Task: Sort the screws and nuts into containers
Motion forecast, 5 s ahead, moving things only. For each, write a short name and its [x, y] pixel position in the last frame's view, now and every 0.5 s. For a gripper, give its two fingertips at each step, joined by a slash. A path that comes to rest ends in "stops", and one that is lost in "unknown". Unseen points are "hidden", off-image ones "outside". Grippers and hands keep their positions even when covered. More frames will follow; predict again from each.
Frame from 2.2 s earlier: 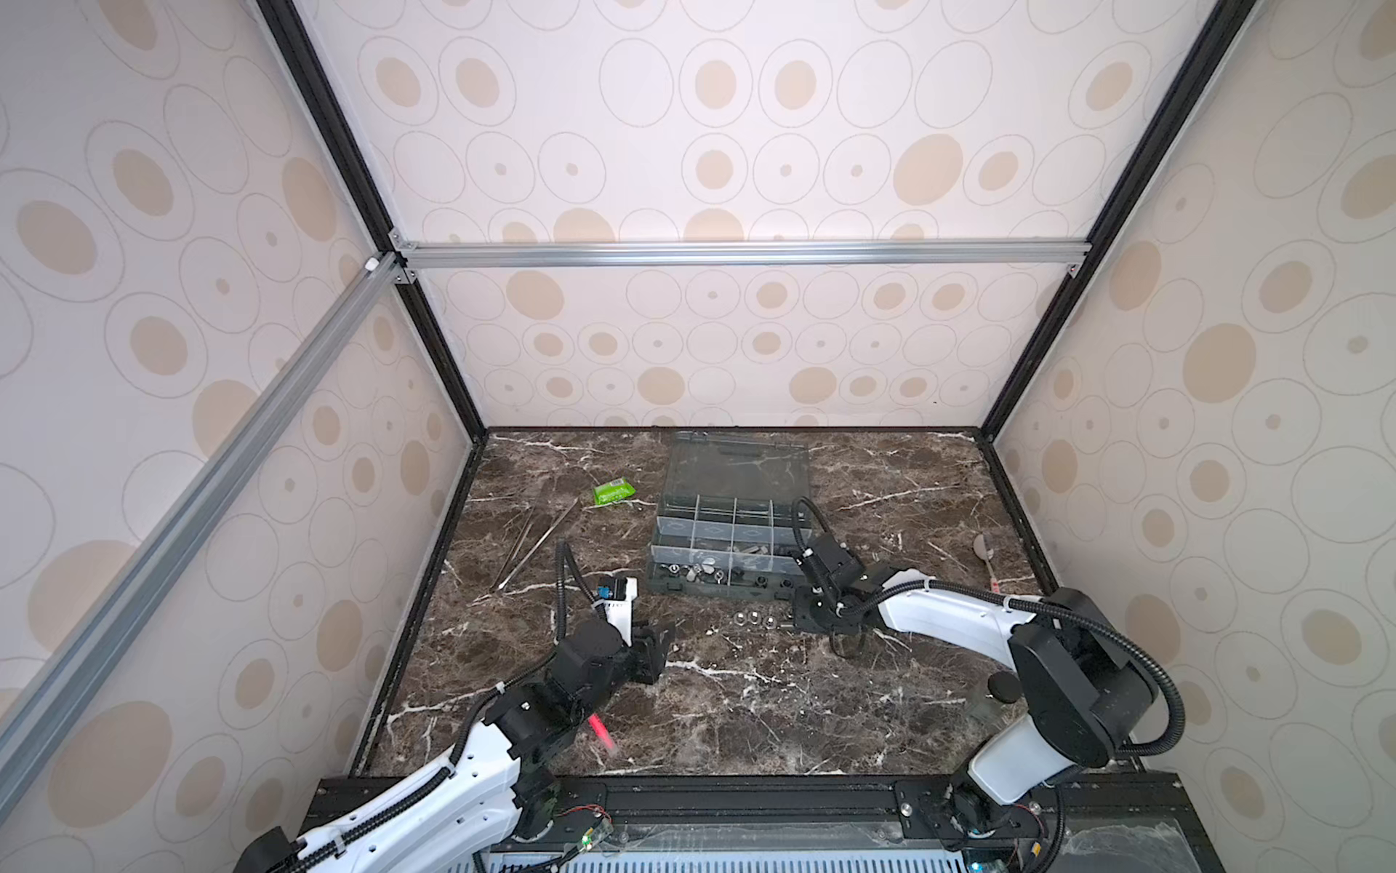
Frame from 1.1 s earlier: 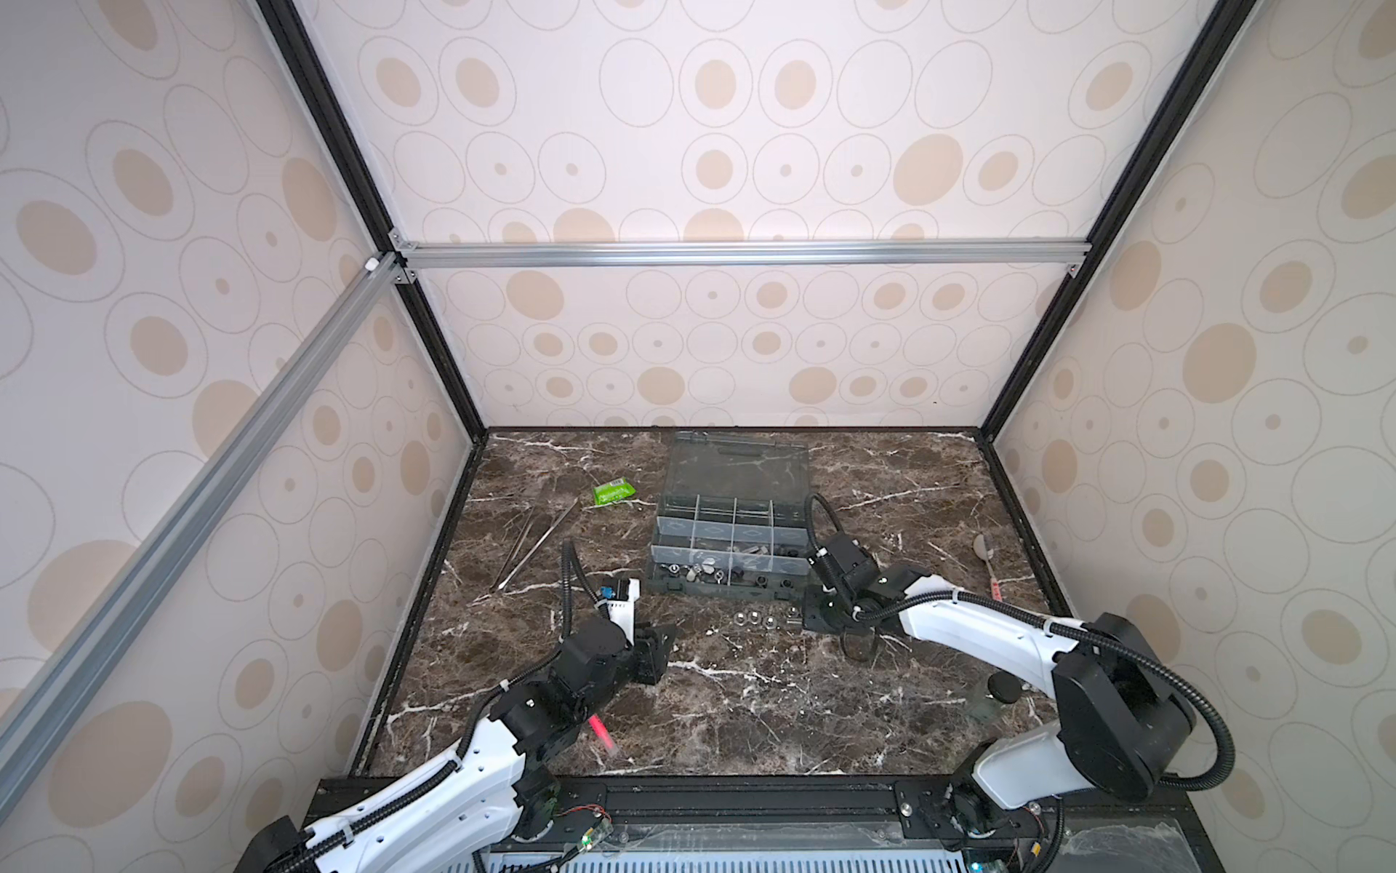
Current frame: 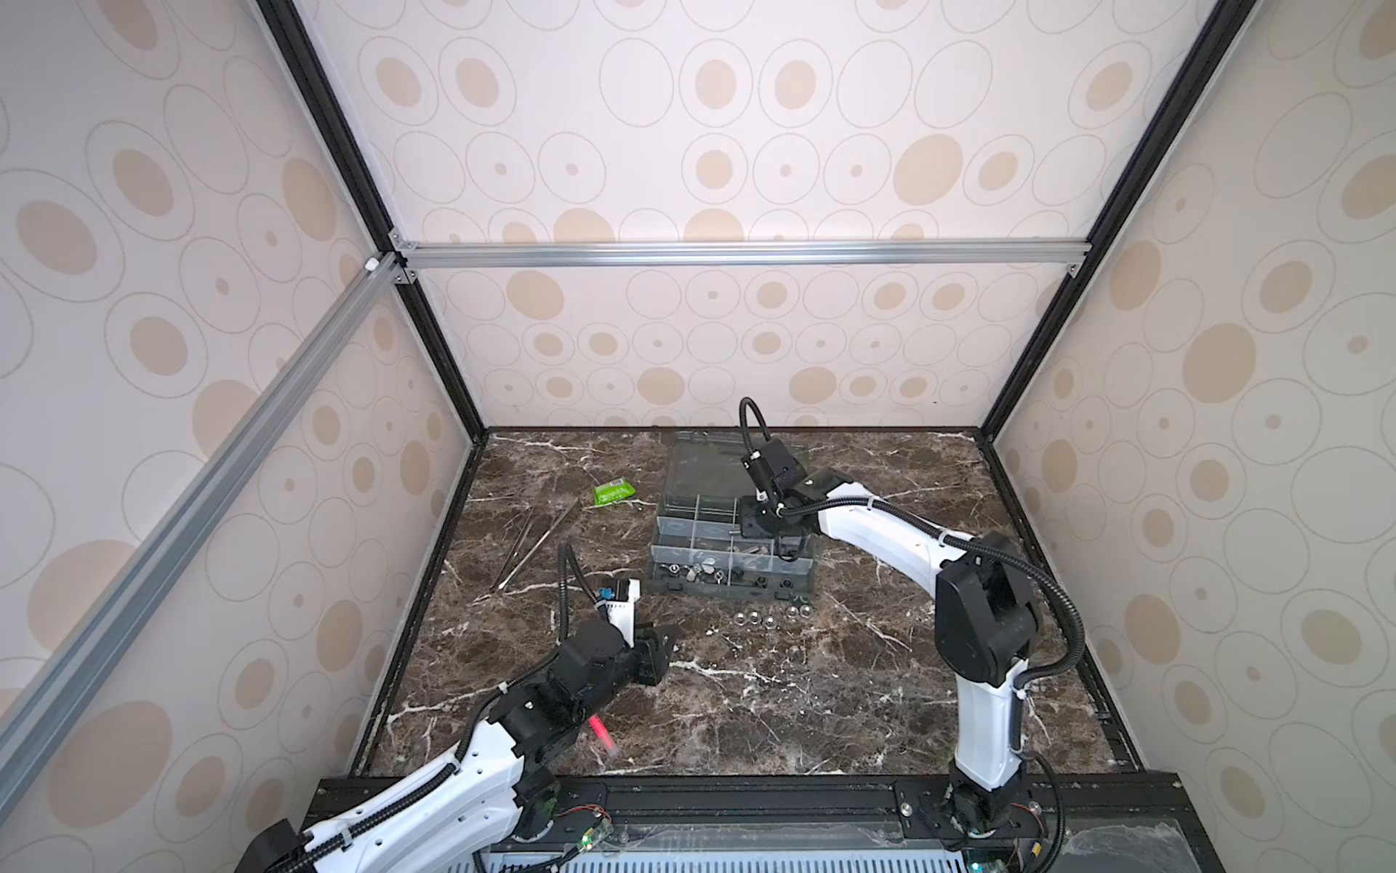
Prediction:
robot's left gripper: [655, 628]/[676, 628] [655, 629]/[676, 630] [656, 629]/[677, 629] [658, 634]/[680, 634] [677, 621]/[699, 623] [710, 615]/[731, 619] [729, 611]/[747, 616] [730, 616]/[741, 620] [722, 620]/[736, 625] [726, 620]/[745, 628] [731, 625]/[745, 632]
robot's right gripper: [751, 523]/[753, 523] [753, 530]/[765, 530] [756, 535]/[774, 535] [786, 555]/[805, 556] [832, 610]/[852, 613] [838, 614]/[857, 618] [843, 616]/[863, 621] stops

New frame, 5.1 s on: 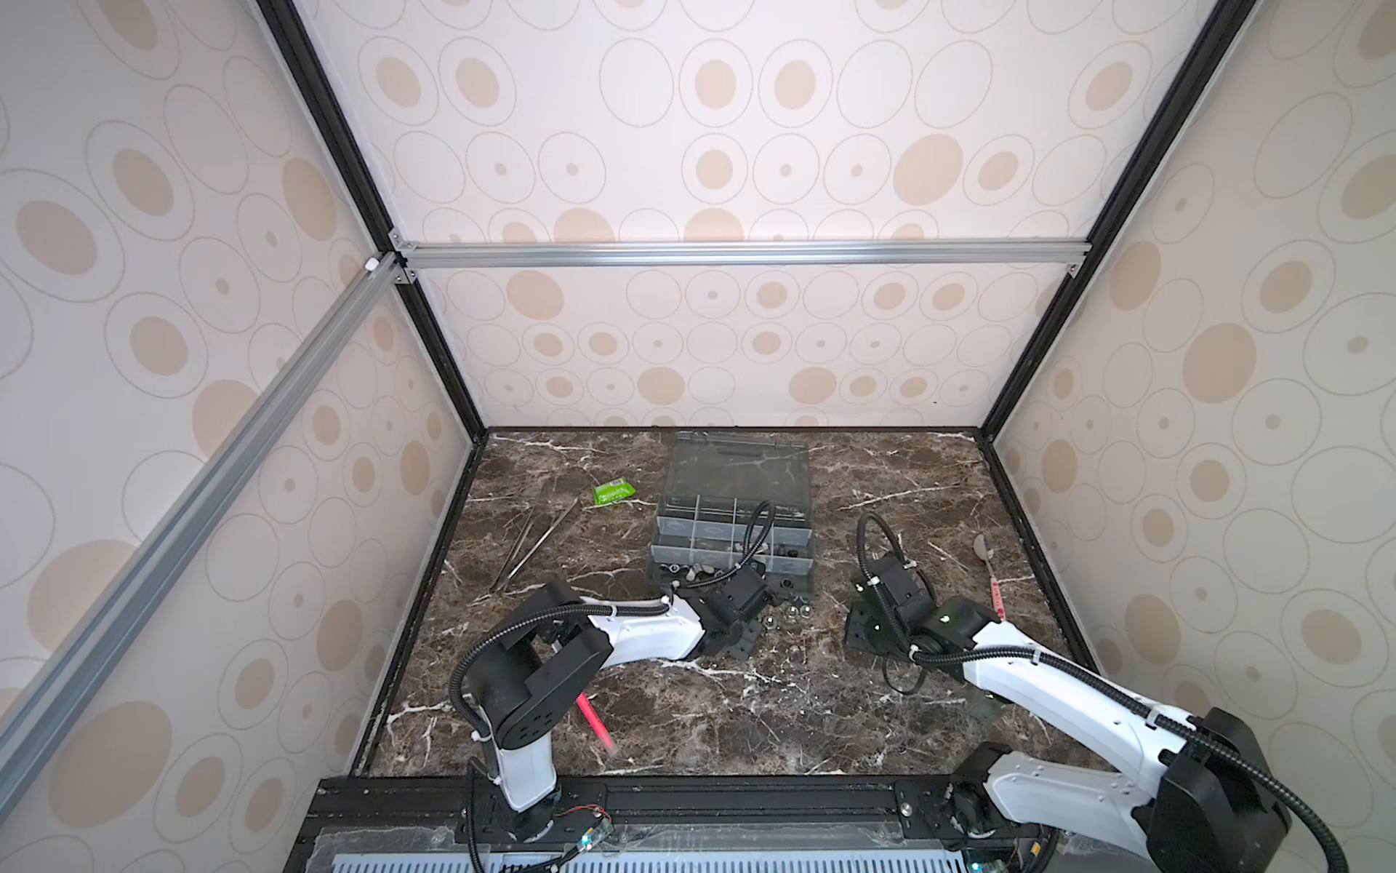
robot's left gripper: [733, 627]/[745, 632] [731, 624]/[742, 628] [725, 554]/[736, 558] [709, 524]/[720, 526] [705, 525]/[725, 530] [703, 516]/[725, 521] [692, 517]/[716, 521] [672, 536]/[698, 539] [651, 575]/[677, 575] [640, 597]/[665, 596] [633, 606]/[657, 604]
robot's right gripper: [847, 624]/[868, 630] [848, 623]/[868, 630] [851, 626]/[871, 632] [860, 626]/[880, 633] [864, 630]/[885, 637] [866, 632]/[886, 639] [864, 632]/[884, 639] [854, 634]/[874, 641] [825, 637]/[847, 641] [778, 627]/[800, 625] [760, 621]/[781, 617]

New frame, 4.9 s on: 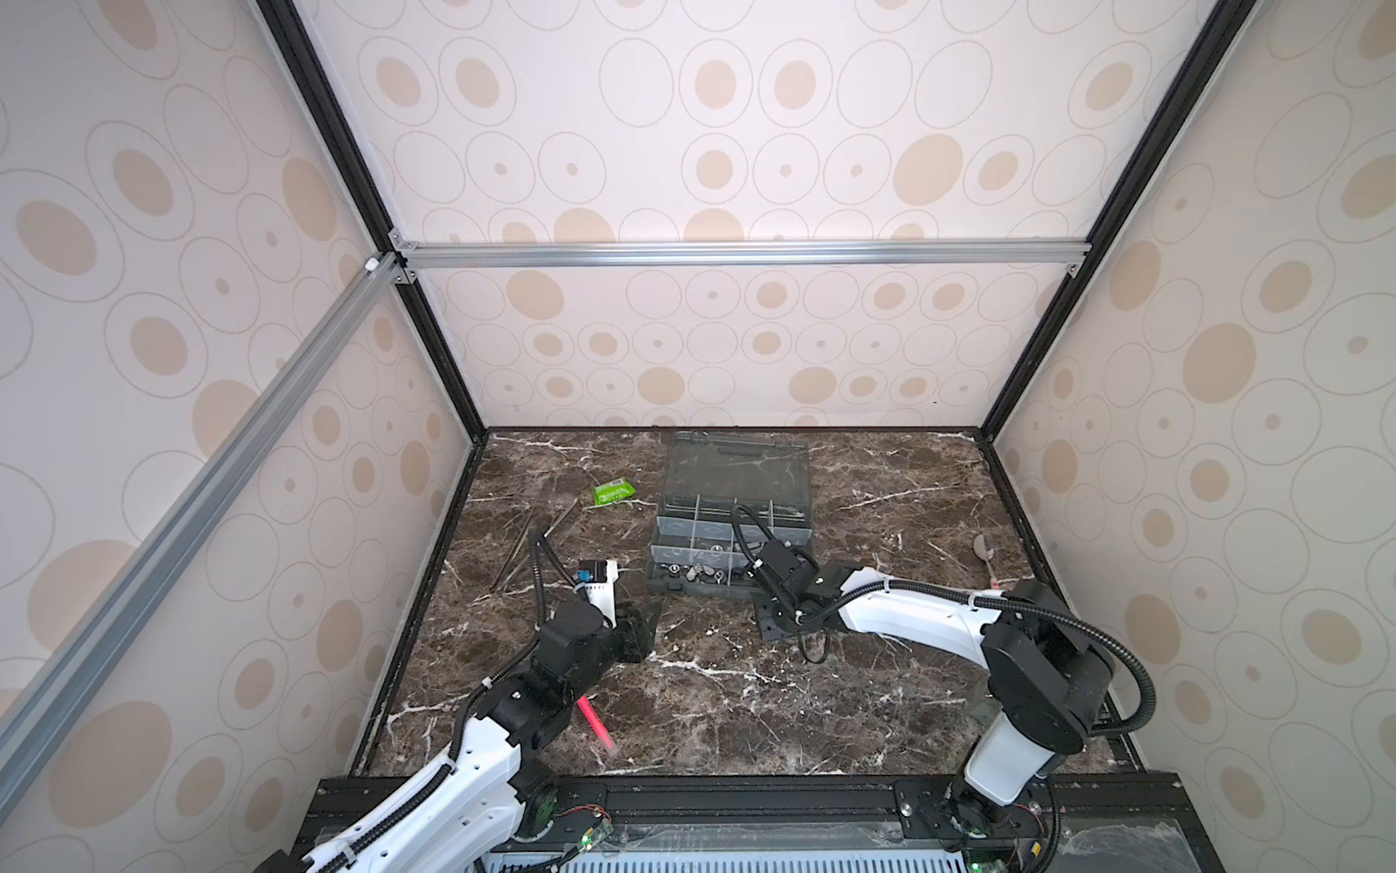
robot's right gripper: [762, 623]/[783, 618] [758, 623]/[778, 617] [759, 627]/[776, 621] [759, 628]/[776, 623] [763, 627]/[774, 623] [762, 635]/[772, 632] [730, 566]/[740, 563] [711, 536]/[721, 533] [705, 536]/[723, 531] [715, 552]/[734, 547] [735, 551]/[754, 547]

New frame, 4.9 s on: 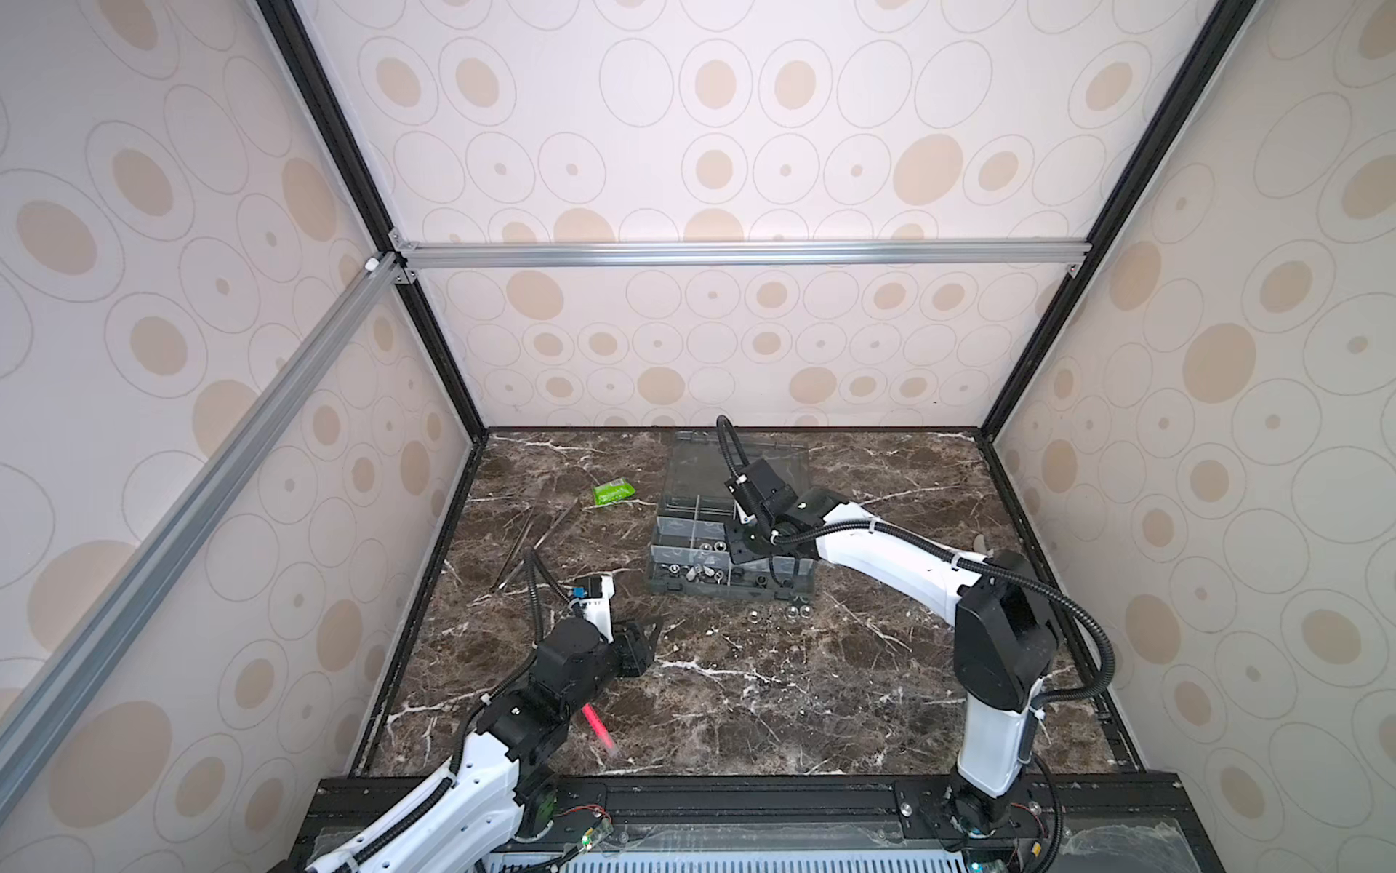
robot's left gripper: [637, 624]/[659, 620] [642, 624]/[663, 620] [654, 621]/[675, 619] [709, 618]/[733, 621] [738, 622]/[762, 625] [747, 623]/[769, 626] [747, 620]/[768, 624] [751, 615]/[767, 619] [754, 614]/[765, 617] [749, 622]/[760, 625] [747, 593]/[758, 596]
robot's right gripper: [728, 544]/[747, 540] [770, 559]/[791, 556] [819, 594]/[841, 594] [833, 601]/[856, 602] [844, 610]/[867, 612] stops

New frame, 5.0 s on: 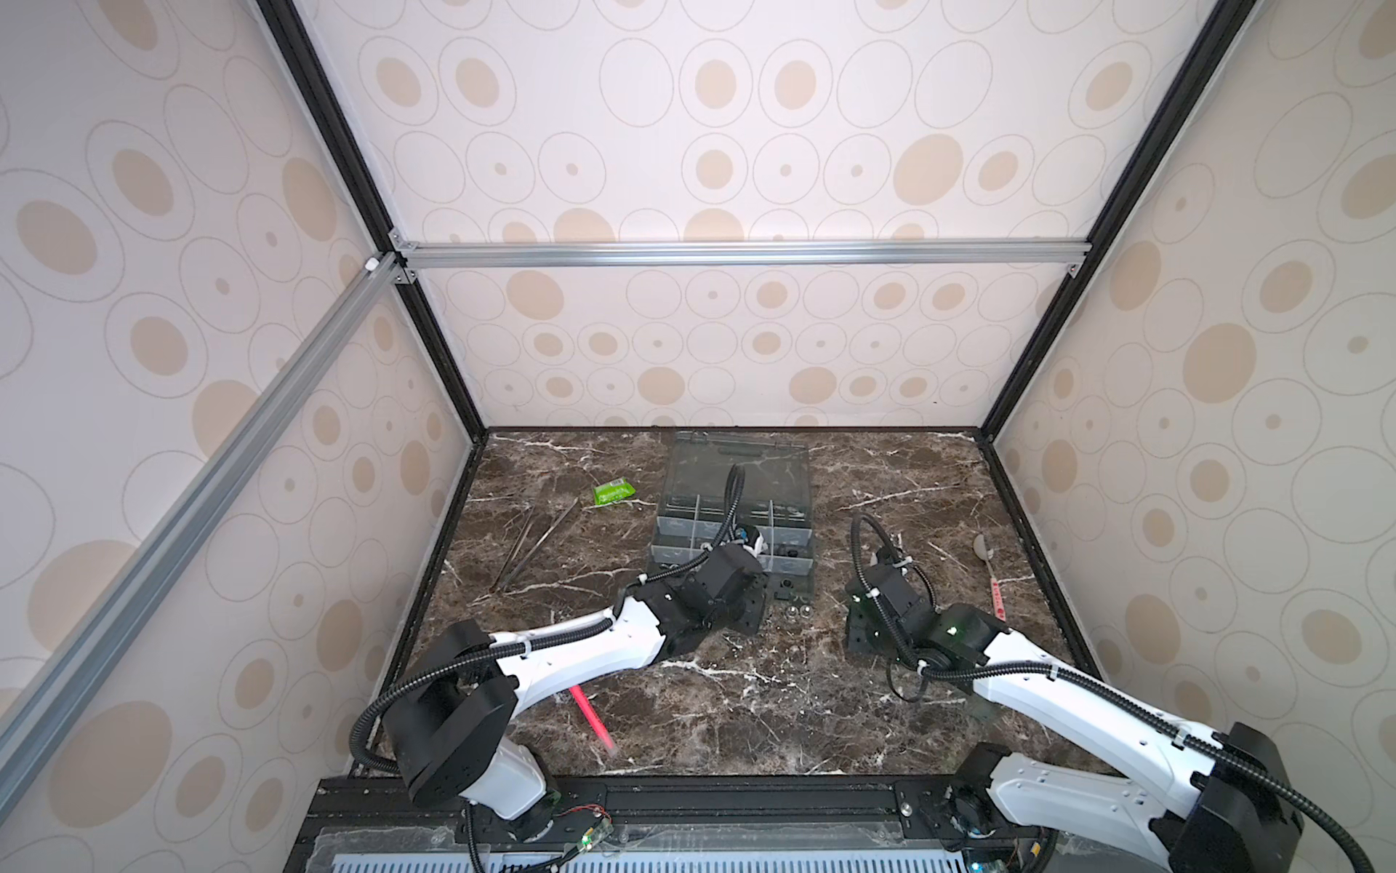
robot's left gripper: [747, 593]/[758, 596] [712, 529]/[723, 530] [706, 524]/[716, 524] [702, 524]/[719, 525] [691, 528]/[710, 530] [666, 553]/[687, 553] [649, 578]/[670, 577] [637, 595]/[658, 593] [632, 604]/[653, 601] stops
robot's right gripper: [849, 618]/[873, 621] [854, 618]/[877, 621] [860, 619]/[884, 622] [864, 617]/[888, 621] [862, 623]/[886, 627] [847, 625]/[870, 629] [835, 627]/[858, 630] [821, 630]/[843, 632] [809, 623]/[831, 624] [797, 611]/[818, 610] [798, 608]/[819, 607]

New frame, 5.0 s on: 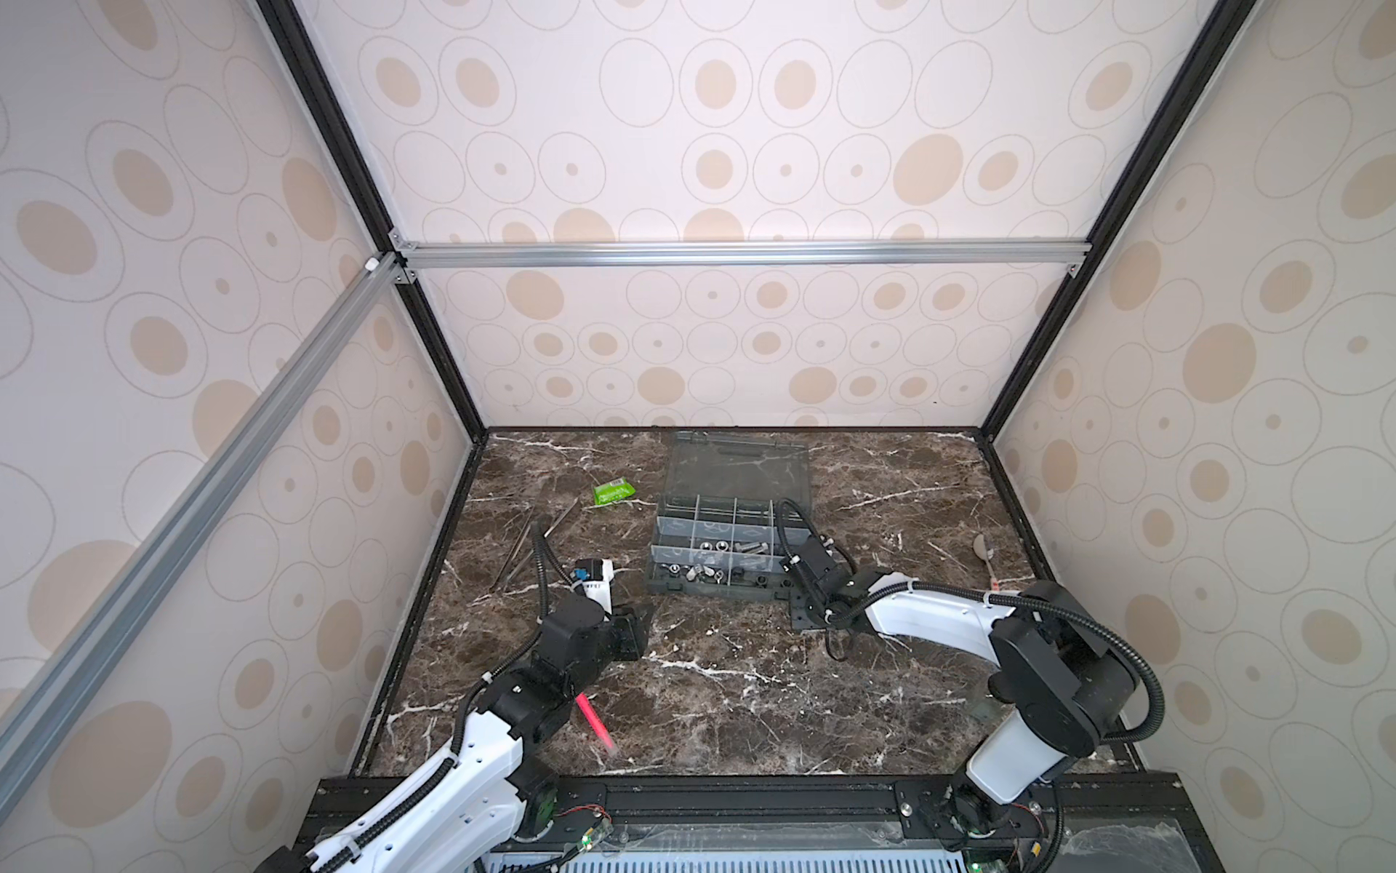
robot's right gripper: [798, 608]/[819, 607] [799, 607]/[819, 606] [803, 609]/[823, 609] [812, 613]/[830, 613] [815, 611]/[827, 612] [821, 589]/[833, 589] [753, 522]/[764, 522] [716, 524]/[727, 524] [704, 530]/[719, 531] stops

